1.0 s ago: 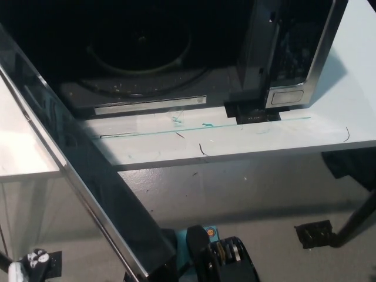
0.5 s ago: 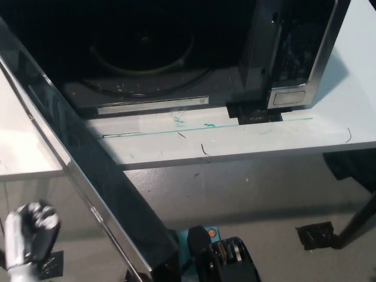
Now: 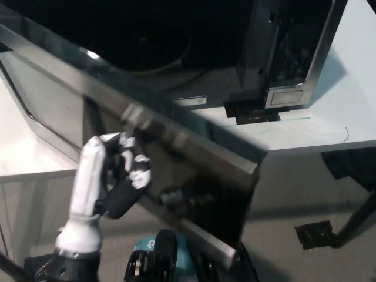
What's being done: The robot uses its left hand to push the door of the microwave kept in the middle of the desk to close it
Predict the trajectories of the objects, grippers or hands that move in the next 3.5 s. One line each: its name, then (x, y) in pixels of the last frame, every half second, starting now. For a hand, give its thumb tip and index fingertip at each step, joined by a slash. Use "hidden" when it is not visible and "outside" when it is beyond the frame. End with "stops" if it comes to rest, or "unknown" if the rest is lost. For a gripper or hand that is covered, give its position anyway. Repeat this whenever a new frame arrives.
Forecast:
black glass and steel microwave door: (136, 133) (150, 82) (142, 65) (143, 58) (138, 55) stops
left robot hand: (139, 147)/(127, 166) (177, 110)/(162, 126) (163, 66)/(149, 77) (162, 54)/(148, 64) (147, 62)/(134, 73) (101, 125)/(88, 140) (68, 210)/(57, 224) (60, 252)/(49, 264)

